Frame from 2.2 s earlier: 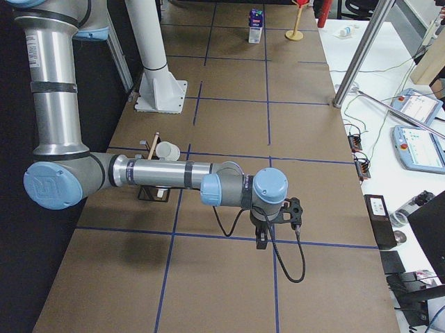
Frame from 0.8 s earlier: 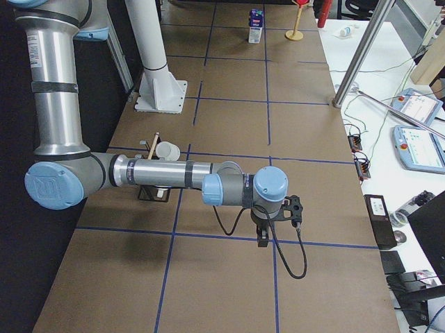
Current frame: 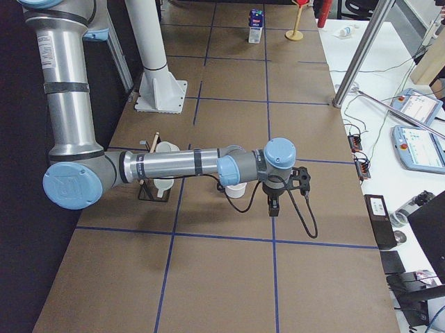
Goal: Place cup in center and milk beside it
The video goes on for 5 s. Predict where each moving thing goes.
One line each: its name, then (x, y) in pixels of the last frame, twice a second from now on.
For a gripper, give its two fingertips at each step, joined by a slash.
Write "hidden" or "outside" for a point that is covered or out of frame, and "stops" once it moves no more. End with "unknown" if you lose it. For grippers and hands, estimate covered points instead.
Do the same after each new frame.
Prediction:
white cup with dark handle: (235, 187) (235, 187) (235, 187) (235, 187) (235, 187) (236, 183) (239, 170) (242, 149) (248, 110) (252, 95) (254, 95)
robot's right gripper: (270, 189)/(272, 212) (260, 175)/(260, 196) (247, 170)/(248, 190) (240, 177)/(240, 196) (238, 181)/(238, 200) (238, 187)/(238, 196) (239, 180)/(239, 181) (248, 139)/(248, 141) (248, 105)/(248, 106) (249, 95)/(249, 95) (253, 95)/(252, 96)

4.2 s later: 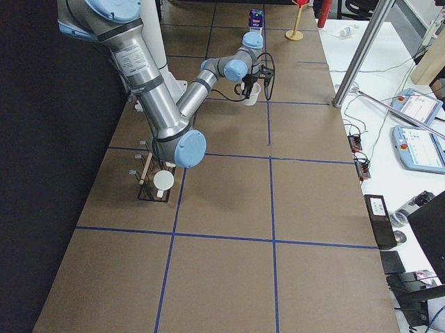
robot's left gripper: outside outside outside outside outside outside outside outside outside (257, 1)/(256, 7) (257, 8)/(256, 14)
robot's right gripper: (248, 97)/(247, 98) (250, 95)/(249, 96) (254, 97)/(253, 97) (252, 100)/(252, 101) (251, 101)/(250, 102) (252, 97)/(248, 104) (256, 88)/(250, 100) (261, 82)/(256, 95) (265, 83)/(262, 98) (265, 92)/(264, 108) (265, 94)/(264, 110)

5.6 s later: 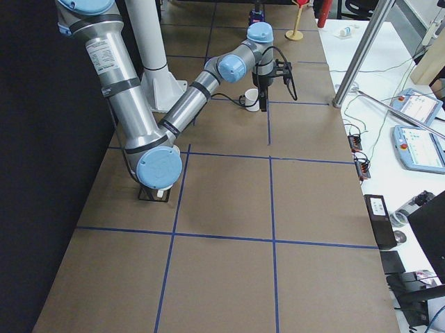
blue and white milk carton: (255, 26) (255, 26) (255, 28) (256, 35) (257, 41) (258, 48) (257, 59) (257, 70) (255, 75) (254, 78) (252, 80)
robot's left gripper: (257, 11)/(256, 18) (257, 13)/(256, 18) (258, 13)/(257, 16) (261, 5)/(260, 9) (260, 20)/(260, 23) (260, 39)/(261, 42) (258, 51)/(259, 56) (258, 61)/(259, 65) (257, 66)/(258, 70) (255, 68)/(255, 72) (255, 63)/(255, 72)
robot's right gripper: (265, 95)/(264, 111) (266, 96)/(265, 112) (266, 96)/(265, 112) (266, 99)/(266, 115) (264, 114)/(265, 131) (257, 141)/(260, 161) (254, 164)/(257, 185) (254, 172)/(258, 194) (253, 175)/(256, 197) stops

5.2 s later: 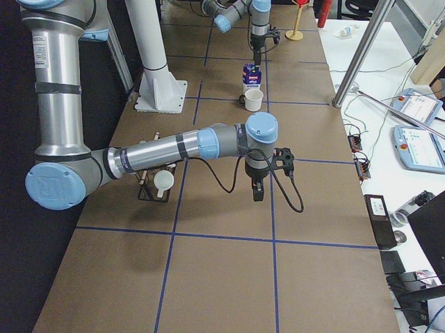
robot's left gripper: (255, 60)/(256, 69) (257, 39)/(258, 48) (259, 16)/(258, 24) outside/(257, 7) outside outside outside stops
robot's right gripper: (254, 176)/(256, 198) (251, 181)/(254, 203) (238, 198)/(241, 222) (233, 205)/(234, 230) stops

